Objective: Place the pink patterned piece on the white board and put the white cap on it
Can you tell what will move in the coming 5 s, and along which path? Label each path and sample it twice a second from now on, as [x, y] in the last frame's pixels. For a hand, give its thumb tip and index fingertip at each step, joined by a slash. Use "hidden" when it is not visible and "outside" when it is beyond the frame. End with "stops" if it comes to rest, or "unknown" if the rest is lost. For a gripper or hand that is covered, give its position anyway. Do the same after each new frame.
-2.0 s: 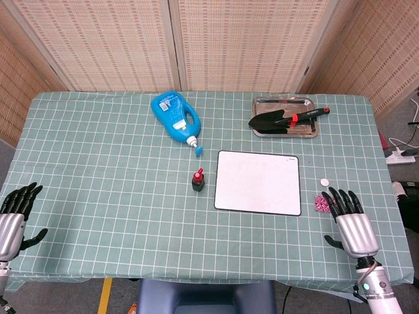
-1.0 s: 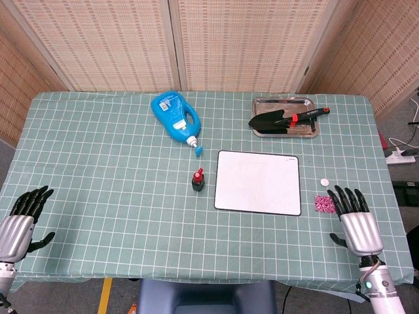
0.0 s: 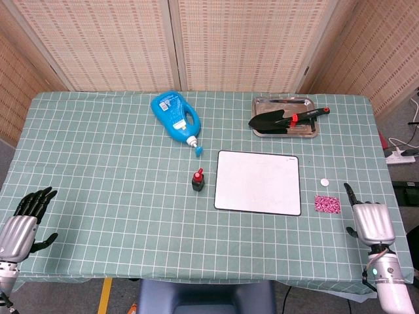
left robot hand: [57, 234]/[56, 191] [59, 234]/[60, 191] [60, 233]/[62, 190] [62, 232]/[62, 190] [62, 233]/[64, 191] [64, 233]/[66, 191] stops
right robot hand: [347, 228]/[345, 183] [345, 221]/[343, 185] [344, 215]/[344, 195] [340, 211]/[342, 196] [338, 212]/[339, 196] [334, 213]/[334, 195] [330, 214]/[330, 195] [327, 213]/[326, 194] [326, 214]/[326, 195] [325, 213]/[325, 195] [321, 212]/[321, 195]

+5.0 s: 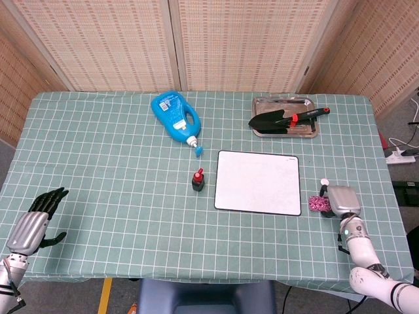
pink patterned card: [321, 204] [289, 188] [264, 184] stops
left robot hand: [65, 233]/[68, 191] [59, 232]/[60, 189] [59, 232]/[58, 189] [61, 233]/[61, 190] [64, 233]/[65, 191] [69, 233]/[71, 191] stops
right robot hand: [321, 212]/[321, 195] [290, 197]/[287, 180] [266, 192]/[262, 175] [269, 190]/[265, 166] [294, 186]/[292, 162] [322, 188]/[323, 171] [325, 186]/[327, 174] [327, 188]/[329, 176] [324, 188]/[327, 177] [323, 188]/[325, 177] [321, 188]/[323, 178]

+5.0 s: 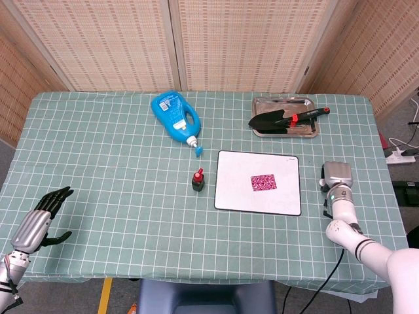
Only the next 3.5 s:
round white cap: [323, 183] [288, 181] [269, 181] stops
left robot hand: [71, 232]/[73, 190] [68, 232]/[69, 190] [65, 232]/[65, 189] [65, 231]/[65, 188] [63, 231]/[63, 188] [62, 233]/[61, 189] [60, 231]/[60, 189] [59, 229]/[60, 188]
right robot hand: [321, 188]/[323, 178] [287, 186]/[287, 175] [269, 187]/[268, 176] [269, 188]/[267, 174] [276, 190]/[270, 160] [311, 186]/[310, 151] [364, 206]/[379, 165] [368, 208]/[393, 168]

